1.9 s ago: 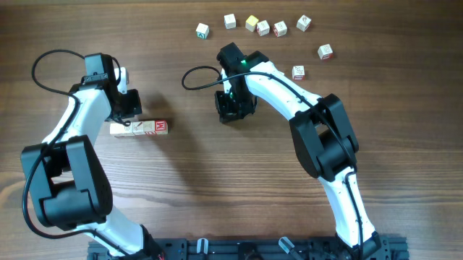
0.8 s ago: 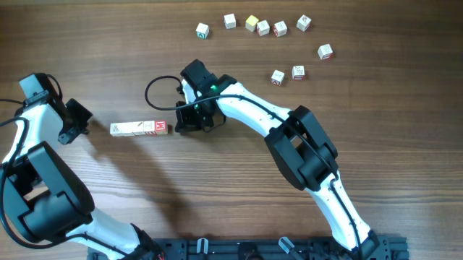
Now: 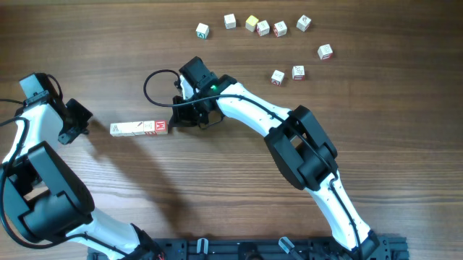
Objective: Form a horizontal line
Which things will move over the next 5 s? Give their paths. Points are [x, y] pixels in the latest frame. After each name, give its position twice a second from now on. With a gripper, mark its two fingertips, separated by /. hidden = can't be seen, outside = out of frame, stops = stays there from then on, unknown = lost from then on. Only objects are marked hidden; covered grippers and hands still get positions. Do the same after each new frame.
robot's left gripper: [82, 125]/[82, 125] [82, 126]/[82, 126] [82, 126]/[82, 126] [82, 126]/[82, 126] [82, 126]/[82, 126] [83, 127]/[83, 127] [95, 95]/[95, 95] [105, 122]/[146, 130] [113, 145]/[158, 154] [117, 151]/[160, 158] [114, 135]/[161, 149]
robot's right gripper: [172, 124]/[172, 124] [172, 127]/[172, 127] [170, 127]/[170, 128] [169, 126]/[169, 126] [168, 126]/[168, 126] [195, 121]/[195, 121] [249, 107]/[249, 107] [325, 114]/[374, 121] [370, 149]/[418, 154] stops

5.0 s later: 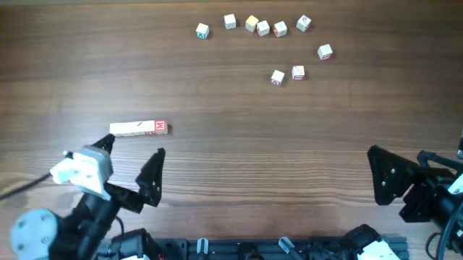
robot's left gripper: [114, 135]/[161, 149] [135, 137]/[173, 151] [134, 136]/[171, 146] [116, 137]/[155, 138] stops
robot's right gripper: [370, 149]/[418, 153] [370, 149]/[418, 154] [370, 149]/[418, 154] [371, 149]/[418, 154] [370, 149]/[418, 154] [393, 146]/[446, 160] [370, 133]/[424, 130] [337, 136]/[384, 121] [327, 136]/[369, 122] [328, 136]/[367, 129] [332, 135]/[371, 129]

